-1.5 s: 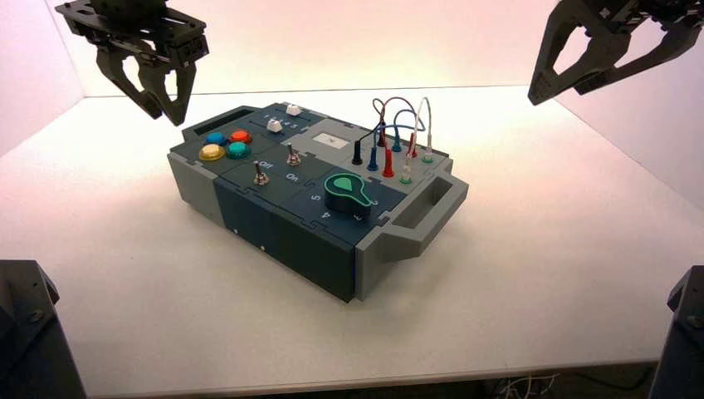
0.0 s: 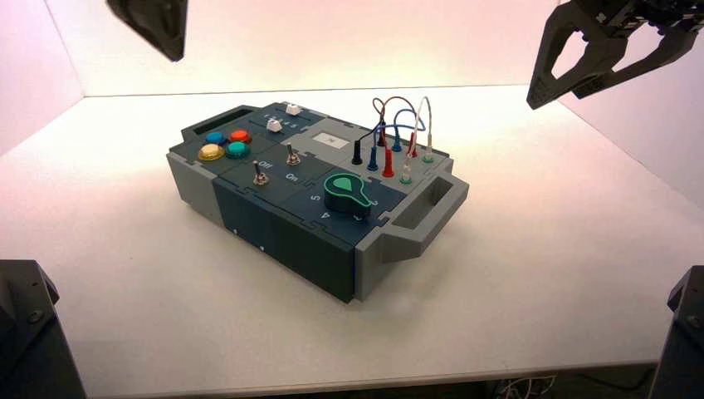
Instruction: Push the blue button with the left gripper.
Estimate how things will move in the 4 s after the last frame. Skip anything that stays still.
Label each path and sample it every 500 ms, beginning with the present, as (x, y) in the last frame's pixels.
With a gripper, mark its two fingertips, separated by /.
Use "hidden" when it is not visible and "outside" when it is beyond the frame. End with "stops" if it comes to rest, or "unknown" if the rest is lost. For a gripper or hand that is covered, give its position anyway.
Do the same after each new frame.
robot's left gripper: (170, 50)/(171, 51) (195, 114)/(195, 114) (203, 120)/(203, 120) (208, 134)/(209, 134) (209, 134)/(210, 134) (205, 97)/(205, 97) (135, 37)/(199, 54) (81, 15)/(168, 32) (87, 31)/(173, 48)

